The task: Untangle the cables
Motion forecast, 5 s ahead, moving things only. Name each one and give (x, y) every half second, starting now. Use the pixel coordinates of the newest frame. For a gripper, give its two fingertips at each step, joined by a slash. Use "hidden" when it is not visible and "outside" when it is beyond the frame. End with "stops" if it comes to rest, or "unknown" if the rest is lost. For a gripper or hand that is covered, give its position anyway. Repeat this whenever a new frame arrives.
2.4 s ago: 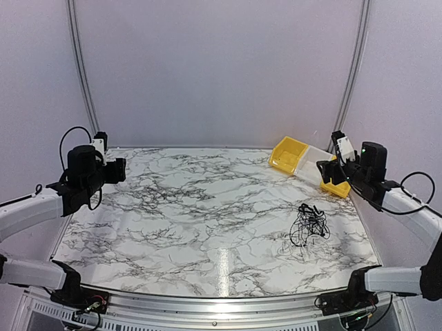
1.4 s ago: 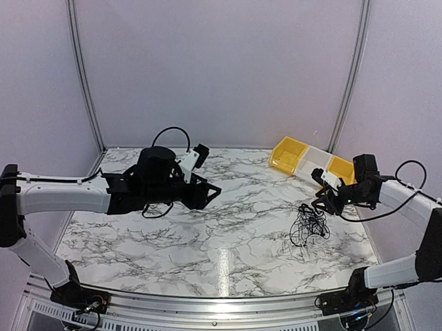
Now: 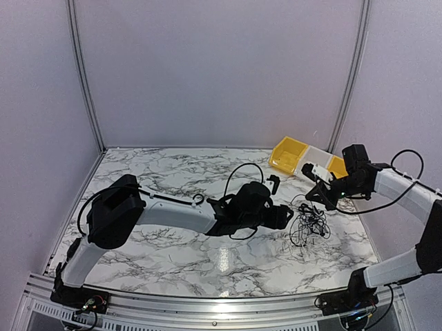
short thin black cable: (307, 213) (310, 194) (316, 159) (328, 126) (330, 122) (287, 180) (279, 216) (277, 223) (276, 227) (276, 227) (278, 223)
looped thin black cable: (307, 230) (301, 230) (304, 237) stops
robot's left gripper: (274, 210)/(292, 214) (299, 207)/(308, 209) (308, 225)/(310, 226) (305, 230)/(307, 230) (294, 232)/(300, 234) (248, 208)/(264, 216) (208, 219)/(224, 224) (209, 221)/(224, 226) (228, 228)/(243, 232) (251, 227)/(265, 231) (264, 230)/(277, 236)
robot's right gripper: (306, 198)/(306, 198) (306, 168)/(306, 168) (322, 93)/(322, 93) (337, 38)/(337, 38) (340, 34)/(340, 34) (280, 135)/(280, 135) (251, 195)/(254, 186) (268, 210)/(272, 199) (278, 218)/(281, 212) (281, 222)/(284, 216) (280, 221)/(280, 221)

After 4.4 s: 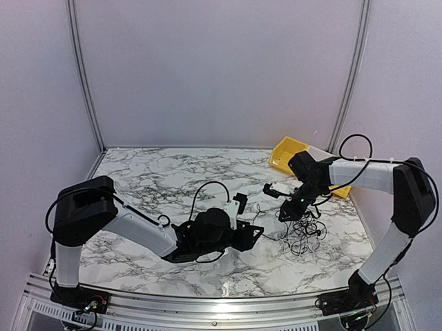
short thin black cable: (276, 227) (277, 226) (280, 205) (287, 196) (302, 176) (317, 157) (325, 146) (318, 157) (313, 164) stops
robot's left gripper: (249, 226)/(263, 230) (260, 228)/(273, 233) (292, 234)/(307, 243) (292, 219)/(305, 222) (298, 224)/(302, 224) (285, 219)/(295, 222) (243, 210)/(257, 212) (223, 213)/(237, 214) stops
robot's right gripper: (281, 220)/(283, 216) (281, 223)/(281, 223) (281, 182)/(281, 182) (291, 152)/(291, 152) (305, 88)/(305, 88) (311, 100)/(311, 100) (337, 128)/(337, 128) (327, 140)/(327, 140) (319, 154)/(319, 154) (315, 162)/(315, 162) (322, 159)/(329, 156)

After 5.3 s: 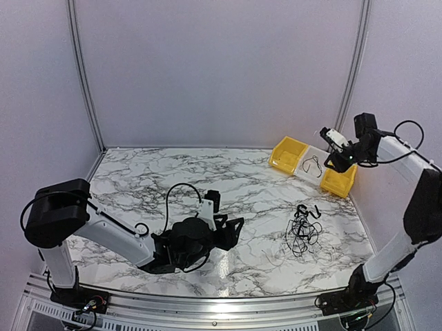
thick flat black cable: (305, 219) (305, 219) (305, 219) (304, 218) (299, 216) (297, 208) (290, 194) (294, 210) (292, 214) (291, 212) (292, 203)
robot's left gripper: (227, 217)/(243, 221) (252, 230)/(266, 236) (270, 228)/(283, 232) (283, 219)/(296, 224) (291, 216)/(304, 221) (298, 218)/(303, 219) (280, 227)/(290, 231) (252, 221)/(265, 226) (278, 200)/(291, 205) (282, 202)/(290, 206) (289, 204)/(294, 205)
robot's right gripper: (324, 165)/(329, 160) (308, 212)/(311, 206) (304, 211)/(309, 207) (304, 213)/(305, 212) (297, 205)/(297, 204) (298, 187)/(298, 187) (303, 172)/(303, 171) (297, 196)/(298, 196) (294, 198)/(294, 198) (293, 204)/(293, 204) (297, 188)/(297, 187)

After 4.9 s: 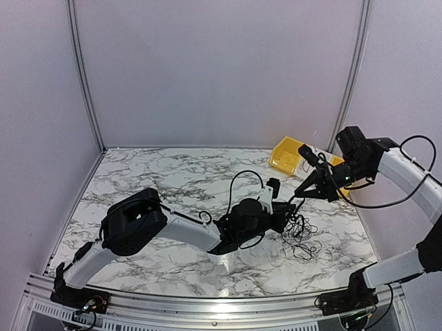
thick flat black cable: (291, 209) (294, 180) (296, 163) (300, 151) (292, 168) (288, 176) (291, 175) (300, 155) (296, 153) (303, 151) (314, 147)
long thin dark cable: (299, 235) (296, 237) (294, 240) (291, 243) stops
looped thin black cable: (301, 242) (299, 244) (297, 246) (296, 251) stops
robot's left gripper: (288, 204)/(293, 206) (283, 214)/(287, 216) (279, 220)/(282, 221) (273, 222)/(279, 224) (241, 208)/(254, 213) (256, 193)/(270, 201) (273, 196)/(273, 196) (266, 206)/(267, 206) (249, 213)/(259, 217) (232, 195)/(246, 202) (222, 215)/(235, 222)
robot's right gripper: (296, 194)/(296, 194) (309, 152)/(308, 151) (319, 128)/(319, 127) (323, 109)/(323, 109) (309, 135)/(309, 135) (306, 144)/(306, 144) (305, 148)/(305, 148) (317, 115)/(317, 115) (316, 106)/(316, 106) (321, 111)/(321, 111) (335, 99)/(335, 99)

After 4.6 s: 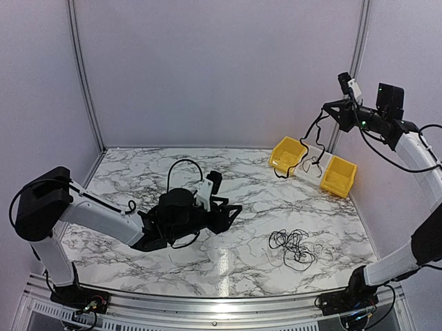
thick flat black cable: (305, 148) (317, 146) (322, 149) (316, 156) (314, 161) (316, 164) (316, 164) (313, 164) stops
robot's left gripper: (228, 201)/(241, 208) (222, 216)/(236, 222) (224, 217)/(237, 224) (223, 221)/(236, 227) (223, 224)/(236, 230) (223, 228)/(236, 234) (228, 229)/(241, 234) (229, 232)/(242, 237) (229, 229)/(242, 234) (228, 222)/(241, 229) (256, 234)/(265, 243)
robot's right gripper: (324, 107)/(324, 107) (338, 96)/(338, 96) (327, 116)/(327, 116) (320, 132)/(320, 132) (317, 151)/(317, 151) (334, 150)/(334, 150) (331, 162)/(331, 162) (317, 157)/(317, 157) (314, 159)/(318, 159) (335, 127)/(342, 126) (300, 196)/(301, 190)

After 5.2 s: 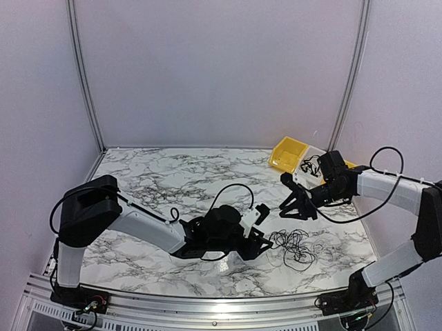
long thin dark cable: (289, 243) (289, 243) (289, 243) (290, 242) (288, 238) (285, 233) (288, 219) (294, 185) (298, 135) (320, 73) (315, 98)
looped thin black cable: (296, 252) (296, 252) (296, 252) (296, 252) (293, 249) (290, 246) (290, 243) (292, 239) (294, 235) (295, 239) (295, 240)
robot's left gripper: (263, 236)/(272, 245) (269, 231)/(276, 239) (269, 229)/(278, 238) (263, 230)/(273, 240) (286, 219)/(294, 224) (281, 207)/(287, 209) (286, 212)/(290, 213) (291, 222)/(294, 222) (291, 224)/(294, 224) (291, 224)/(294, 224) (283, 226)/(290, 230)
robot's right gripper: (281, 214)/(281, 208) (285, 215)/(285, 207) (302, 231)/(300, 217) (300, 232)/(300, 228) (294, 214)/(294, 214) (294, 210)/(294, 210) (296, 179)/(296, 179) (304, 112)/(304, 112) (327, 46)/(327, 46) (342, 7)/(342, 7) (342, 30)/(342, 30)

